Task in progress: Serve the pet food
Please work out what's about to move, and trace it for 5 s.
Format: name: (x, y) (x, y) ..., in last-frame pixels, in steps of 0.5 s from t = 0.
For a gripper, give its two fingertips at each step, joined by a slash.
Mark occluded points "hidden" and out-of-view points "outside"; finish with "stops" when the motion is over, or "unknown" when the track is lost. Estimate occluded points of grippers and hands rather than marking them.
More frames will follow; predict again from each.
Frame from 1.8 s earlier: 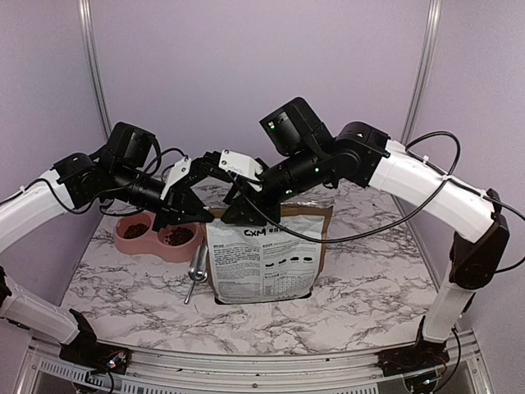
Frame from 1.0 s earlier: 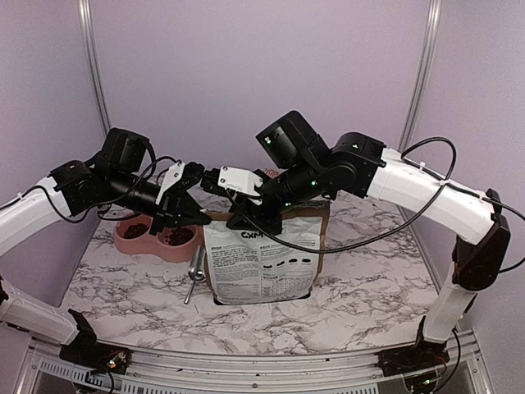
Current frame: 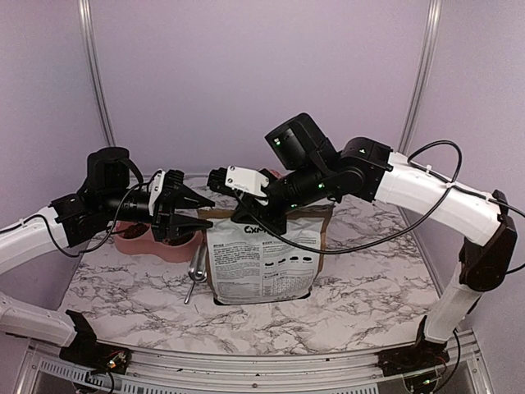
robot's left gripper: (214, 205)/(212, 224) (221, 203)/(220, 218) (227, 217)/(227, 217) (227, 216)/(227, 216) (226, 215)/(226, 215) (225, 213)/(225, 214) stops
robot's right gripper: (234, 220)/(234, 219) (235, 218)/(235, 218) (237, 220)/(237, 219) (246, 216)/(248, 205) (249, 215)/(249, 213) (252, 220)/(253, 209) (262, 215)/(262, 214) (265, 219)/(266, 208) (275, 214)/(275, 213) (283, 218)/(285, 204) (294, 212)/(294, 211)

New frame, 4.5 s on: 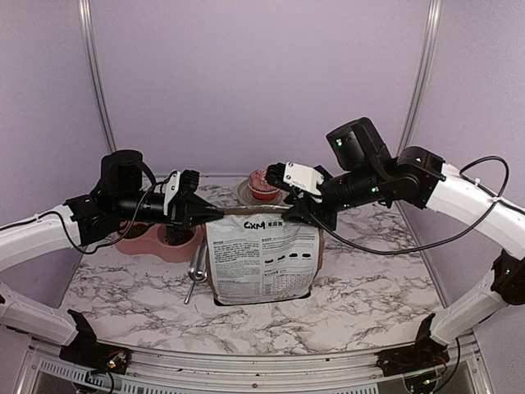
robot's left gripper: (222, 213)/(222, 213) (222, 213)/(222, 213) (222, 213)/(222, 213) (222, 213)/(222, 213) (221, 213)/(221, 214) (221, 213)/(221, 214) (220, 214)/(220, 214) (223, 194)/(223, 205) (246, 175)/(247, 190) (246, 189)/(248, 205) (214, 177)/(218, 194)
robot's right gripper: (284, 217)/(287, 203) (294, 212)/(294, 211) (304, 218)/(307, 205) (307, 215)/(308, 211) (318, 210)/(318, 209) (314, 215)/(318, 200) (310, 213)/(310, 212) (310, 213)/(310, 213) (308, 220)/(311, 206) (301, 216)/(306, 196) (281, 210)/(282, 204)

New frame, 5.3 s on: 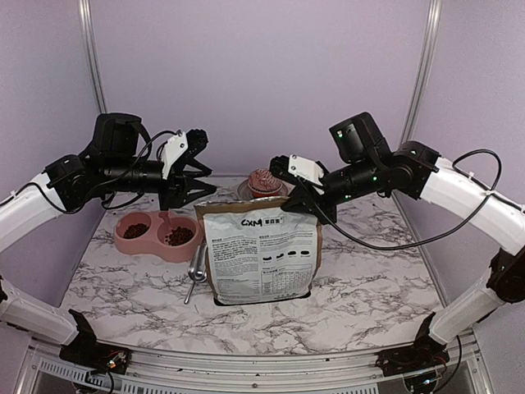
white and brown pet food bag: (262, 250) (265, 249) (266, 249) (267, 249) (267, 249) (269, 249) (268, 249) (270, 248) (274, 242) (290, 227) (326, 203)
robot's left gripper: (210, 173)/(215, 190) (216, 168)/(221, 194) (253, 185)/(257, 207) (251, 193)/(253, 205) (251, 197)/(252, 205) (248, 208)/(248, 209) (247, 206)/(247, 208) (222, 205)/(222, 205) (226, 197)/(226, 197) (210, 183)/(215, 197) (198, 170)/(213, 207)
robot's right gripper: (283, 208)/(283, 207) (288, 206)/(289, 205) (291, 206)/(291, 206) (291, 206)/(291, 206) (292, 206)/(292, 206) (294, 207)/(294, 206) (294, 207)/(294, 206) (296, 204)/(296, 204) (302, 191)/(302, 191) (323, 177)/(323, 177) (352, 161)/(352, 160)

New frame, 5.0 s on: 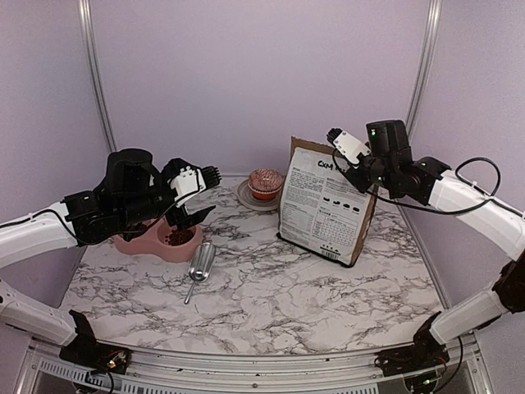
white and brown pet food bag: (326, 203) (348, 193) (376, 186) stops
robot's left gripper: (198, 170)/(213, 207) (187, 163)/(206, 200) (185, 162)/(205, 198) (184, 162)/(204, 197) (182, 161)/(203, 195) (172, 149)/(198, 177) (129, 188)/(161, 199) (106, 217)/(137, 217) (94, 224)/(123, 220) (99, 223)/(126, 219) (98, 221)/(125, 217)
robot's right gripper: (352, 161)/(352, 160) (375, 148)/(375, 148) (397, 149)/(397, 149) (403, 124)/(419, 119) (387, 107)/(410, 103) (345, 126)/(370, 117) (328, 175)/(351, 162) (334, 201)/(360, 190) (348, 217)/(377, 206) (368, 223)/(398, 215) (372, 222)/(402, 215)

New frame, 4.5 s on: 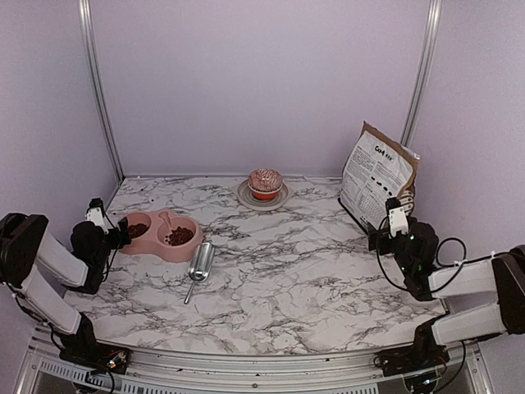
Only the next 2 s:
robot's right gripper: (369, 224)/(399, 216) (372, 221)/(402, 215) (379, 221)/(407, 218) (381, 217)/(410, 216) (381, 217)/(410, 216)

